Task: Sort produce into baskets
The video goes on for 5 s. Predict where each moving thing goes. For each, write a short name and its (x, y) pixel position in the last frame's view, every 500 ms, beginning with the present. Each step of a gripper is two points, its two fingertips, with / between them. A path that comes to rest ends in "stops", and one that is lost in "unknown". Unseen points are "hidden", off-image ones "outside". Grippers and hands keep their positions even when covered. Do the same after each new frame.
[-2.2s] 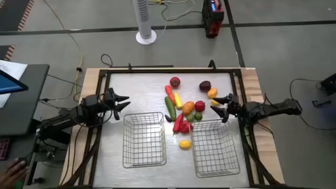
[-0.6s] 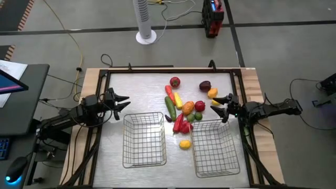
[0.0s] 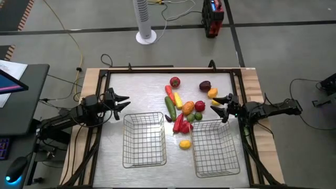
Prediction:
robot's left gripper: (129, 99)/(130, 102) (129, 99)/(130, 102) (129, 99)/(130, 102) (129, 99)/(129, 103) (122, 89)/(121, 93) (110, 82)/(109, 86) (111, 78)/(112, 81) (122, 86)/(123, 90) stops
robot's right gripper: (210, 106)/(213, 98) (210, 106)/(213, 98) (210, 106)/(213, 98) (211, 105)/(213, 97) (212, 97)/(217, 91) (207, 96)/(213, 91) (197, 90)/(204, 84) (179, 99)/(185, 91) (175, 103)/(180, 95) (177, 102)/(181, 96) (180, 101)/(182, 97)

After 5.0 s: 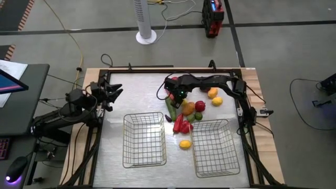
yellow corn cob: (181, 100) hidden hidden hidden hidden (207, 143) stops
yellow lemon: (217, 101) (217, 101) (217, 101) (217, 101) (217, 101) (217, 101) (217, 101) (217, 101) (217, 102) (217, 101) (204, 106)
orange-brown potato: (188, 109) (188, 107) hidden hidden hidden (184, 103) stops
robot's right gripper: (180, 101)/(182, 97) (179, 97)/(181, 93) (188, 116)/(190, 111) (207, 133)/(210, 128) (211, 137)/(216, 128) (203, 110)/(208, 101) (210, 100)/(215, 93) (216, 103)/(221, 95) (215, 105)/(219, 97) (218, 106)/(221, 100) (201, 106)/(206, 100)

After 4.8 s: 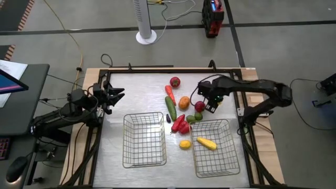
yellow lemon: (216, 100) (185, 116) (156, 128) (138, 133) stops
red pomegranate: (200, 106) (200, 106) (200, 106) (200, 106) (200, 106) (200, 106) (200, 106) (201, 106) (199, 107) (187, 112) (176, 118)
robot's right gripper: (213, 104)/(217, 97) (179, 118)/(181, 111) (158, 132)/(158, 122) (169, 126)/(170, 113) (178, 120)/(180, 108) (183, 119)/(185, 107) (196, 106)/(201, 96) (198, 108)/(204, 98) (198, 110)/(204, 100) (202, 108)/(207, 99) (189, 111)/(194, 101)

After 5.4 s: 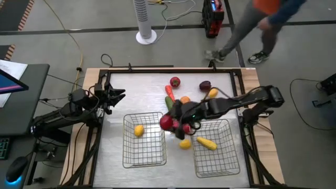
yellow corn cob: (207, 143) (207, 143) (207, 143) (207, 143) (207, 143) (207, 143) (207, 143) (207, 143) (206, 150) (205, 154) (205, 154)
red pomegranate: (166, 122) (159, 132) (152, 141) stops
orange-brown potato: (184, 103) hidden hidden hidden hidden hidden hidden (196, 121) (208, 132) stops
robot's right gripper: (163, 129)/(163, 116) (158, 129)/(159, 115) (173, 115)/(176, 102) (182, 119)/(184, 107) (179, 107)/(182, 95) (184, 109)/(184, 97) (182, 109)/(183, 99) (192, 128)/(194, 116) (200, 126)/(204, 113) (198, 114)/(203, 104) (197, 120)/(203, 112)

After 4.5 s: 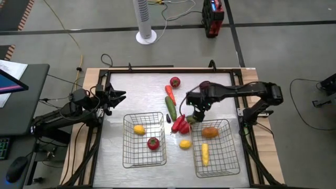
dark green lime: (198, 117) (198, 117) (199, 116) (200, 112) hidden hidden (161, 125) (149, 125) (145, 125) stops
robot's right gripper: (198, 114)/(203, 104) (197, 120)/(203, 112) (198, 119)/(203, 111) (200, 116)/(203, 111) (191, 110)/(194, 104) (163, 120)/(164, 113) (161, 127)/(161, 118) (178, 122)/(179, 112) (176, 126)/(175, 116) (184, 115)/(186, 106) (189, 113)/(195, 106)

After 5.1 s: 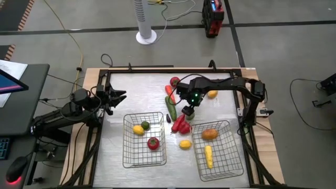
dull green avocado: (190, 115) (190, 115) (196, 113) (200, 115) (200, 112) hidden hidden hidden hidden (194, 105) (195, 105)
robot's right gripper: (189, 114)/(194, 107) (188, 116)/(194, 108) (193, 118)/(199, 110) (198, 113)/(200, 109) (196, 113)/(198, 106) (199, 113)/(201, 104) (206, 115)/(208, 104) (203, 114)/(206, 105) (197, 112)/(199, 103) (192, 109)/(195, 101) (193, 109)/(195, 102)

